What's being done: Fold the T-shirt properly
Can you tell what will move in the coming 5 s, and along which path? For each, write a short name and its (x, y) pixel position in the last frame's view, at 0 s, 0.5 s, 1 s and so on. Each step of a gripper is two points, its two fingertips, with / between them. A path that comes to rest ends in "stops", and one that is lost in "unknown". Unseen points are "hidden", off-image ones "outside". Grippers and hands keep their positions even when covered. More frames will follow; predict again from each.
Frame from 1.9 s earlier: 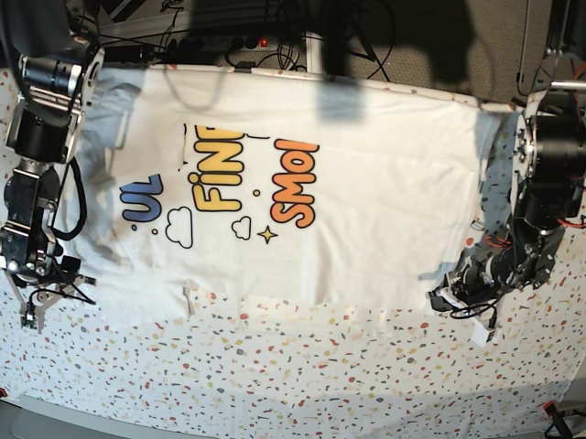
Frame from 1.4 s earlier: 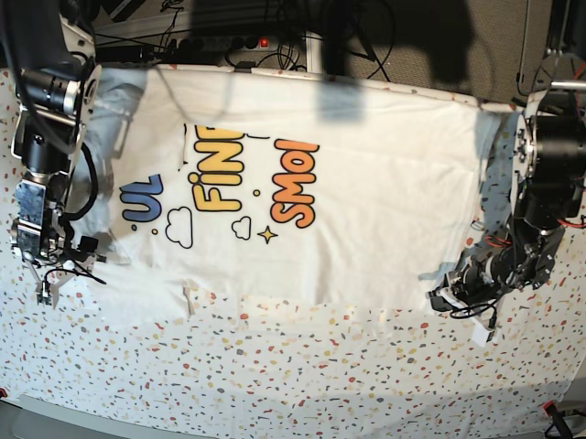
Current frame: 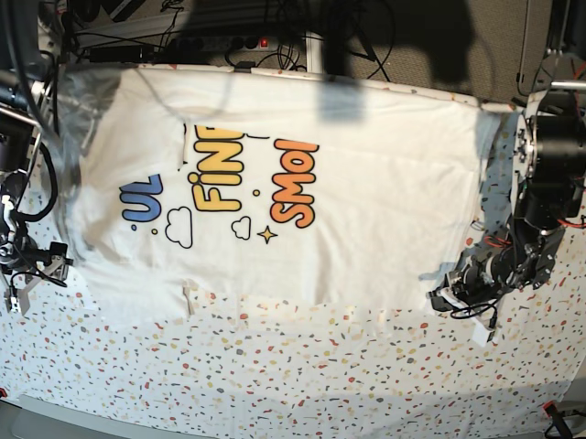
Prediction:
white printed T-shirt: (266, 190) (266, 191) (267, 191) (267, 191) (267, 191) (267, 191) (267, 190) (265, 188) (264, 185) (262, 179) (259, 172)
robot's left gripper: (435, 305)/(434, 305) (435, 305)/(434, 305) (435, 305)/(434, 305) (435, 305)/(434, 305) (435, 305)/(434, 305) (435, 305)/(434, 305) (425, 311)/(424, 311) (418, 287)/(417, 286) (448, 291)/(447, 291) (461, 284)/(461, 284) (472, 280)/(471, 280)
robot's right gripper: (68, 288)/(43, 285) (79, 251)/(55, 247) (92, 262)/(69, 259) (82, 268)/(73, 266) (83, 261)/(82, 261) (77, 278)/(76, 278) (84, 250)/(83, 250) (53, 231)/(52, 231) (45, 223)/(44, 224) (40, 224)/(38, 224) (20, 228)/(19, 228)

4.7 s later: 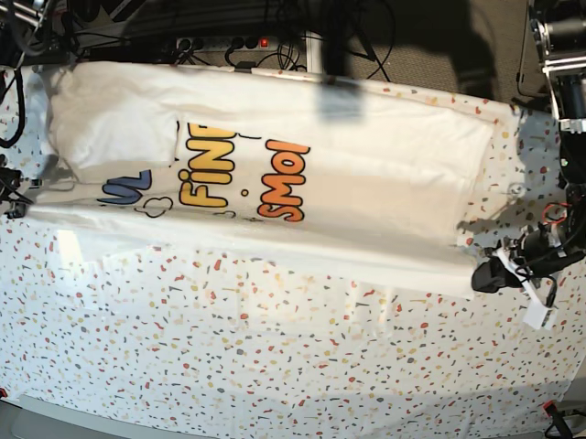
white printed T-shirt: (261, 176) (258, 169) (256, 154) (255, 145) stops
robot's left gripper: (476, 284)/(476, 284) (471, 276)/(470, 276) (463, 240)/(463, 240) (470, 230)/(469, 229) (467, 202)/(466, 202) (467, 210)/(466, 209) (475, 220)/(457, 214) (451, 254)/(432, 246) (432, 255)/(413, 247) stops
robot's right gripper: (25, 228)/(24, 228) (22, 227)/(21, 227) (28, 220)/(27, 220) (16, 185)/(15, 185) (19, 168)/(18, 168) (40, 157)/(24, 160) (34, 176)/(13, 180) (24, 235)/(5, 234) (80, 244)/(62, 244) (86, 221)/(71, 220) (91, 222)/(89, 222)

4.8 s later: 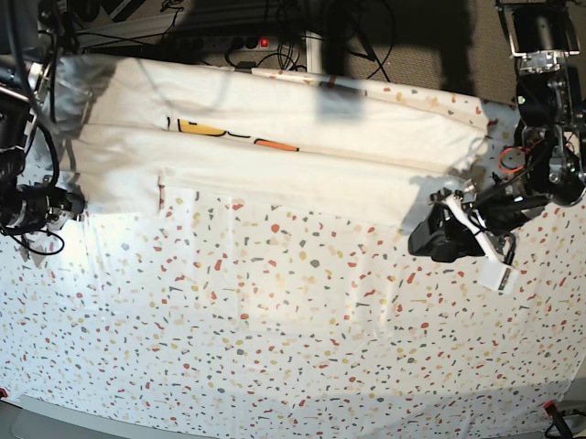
robot's left gripper: (432, 254)/(413, 247) (436, 253)/(416, 245) (436, 253)/(416, 245) (436, 253)/(416, 245) (436, 253)/(416, 245) (436, 253)/(416, 245) (436, 253)/(416, 245) (436, 253)/(416, 245) (436, 253)/(416, 245) (436, 253)/(416, 245) (451, 232)/(430, 224)
robot's right gripper: (84, 217)/(83, 217) (104, 225)/(103, 225) (132, 206)/(132, 206) (138, 88)/(137, 89) (97, 51)/(96, 52) (60, 68)/(59, 69) (57, 87)/(56, 88) (43, 155)/(42, 155) (47, 161)/(46, 162) (53, 176)/(35, 180) (34, 165)/(15, 169)

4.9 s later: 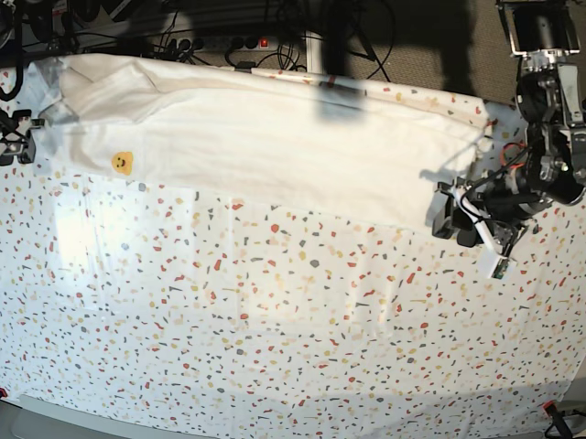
white printed T-shirt: (264, 141) (264, 141) (263, 161) (262, 181) (271, 188) (276, 187) stops
robot's left gripper: (454, 239)/(434, 230) (382, 208)/(363, 193) (398, 192)/(379, 180) (415, 221)/(396, 212) (442, 238)/(422, 229) (443, 283)/(421, 274) (489, 270)/(469, 264) (476, 255)/(457, 248) (489, 219)/(473, 218) (495, 206)/(481, 205) (483, 192)/(470, 191)
robot's right gripper: (34, 173)/(16, 177) (40, 149)/(22, 151) (68, 134)/(52, 135) (91, 183)/(74, 183) (87, 193)/(71, 192) (73, 219)/(56, 219) (23, 255)/(6, 255) (128, 189)/(108, 195) (207, 109)/(187, 121) stops

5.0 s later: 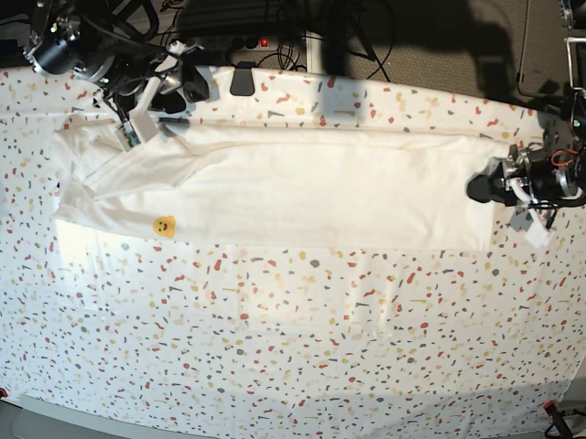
white printed T-shirt: (277, 187) (267, 187) (258, 188) (249, 188) (233, 189) (228, 188) (221, 187) stops
robot's left gripper: (483, 192)/(470, 191) (477, 192)/(472, 192) (469, 204)/(467, 204) (393, 219)/(391, 218) (319, 207)/(317, 207) (299, 191)/(296, 190) (283, 187)/(280, 186) (265, 200)/(253, 196) (268, 188)/(255, 180) (302, 257)/(285, 247) (303, 258)/(286, 247)
robot's right gripper: (207, 108)/(187, 121) (207, 108)/(187, 121) (207, 108)/(187, 121) (207, 108)/(187, 121) (207, 109)/(187, 121) (207, 109)/(187, 122) (207, 108)/(187, 120) (207, 108)/(187, 121) (199, 121)/(178, 134) (71, 215)/(40, 216) (36, 209)/(18, 201)

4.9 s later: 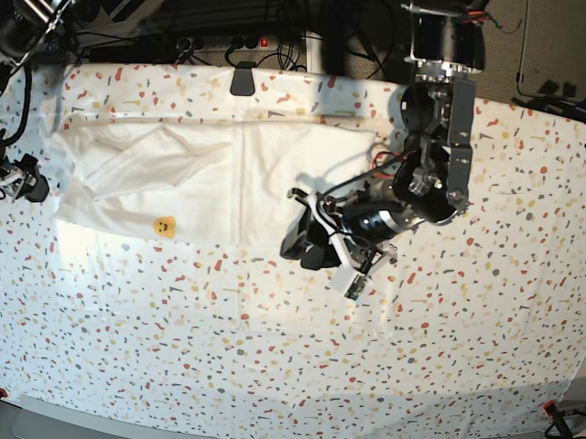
white printed T-shirt: (219, 184) (219, 183) (219, 182) (219, 184) (217, 199) (214, 214) (214, 222) (234, 224) (264, 226) (291, 229) (295, 223)
robot's left gripper: (302, 259)/(285, 249) (316, 248)/(299, 238) (334, 229)/(317, 221) (339, 189)/(322, 181) (335, 200)/(318, 193) (316, 218)/(301, 209) (315, 229)/(299, 221) (321, 287)/(301, 277) (423, 279)/(402, 275) (443, 270)/(423, 266) (443, 270)/(422, 266)
robot's right gripper: (41, 210)/(21, 204) (47, 193)/(32, 181) (93, 203)/(81, 192) (104, 187)/(92, 177) (103, 182)/(102, 181) (93, 234)/(92, 233) (83, 251)/(82, 249) (97, 270)/(96, 269) (217, 268)/(216, 268) (274, 303)/(273, 302) (320, 283)/(318, 283)

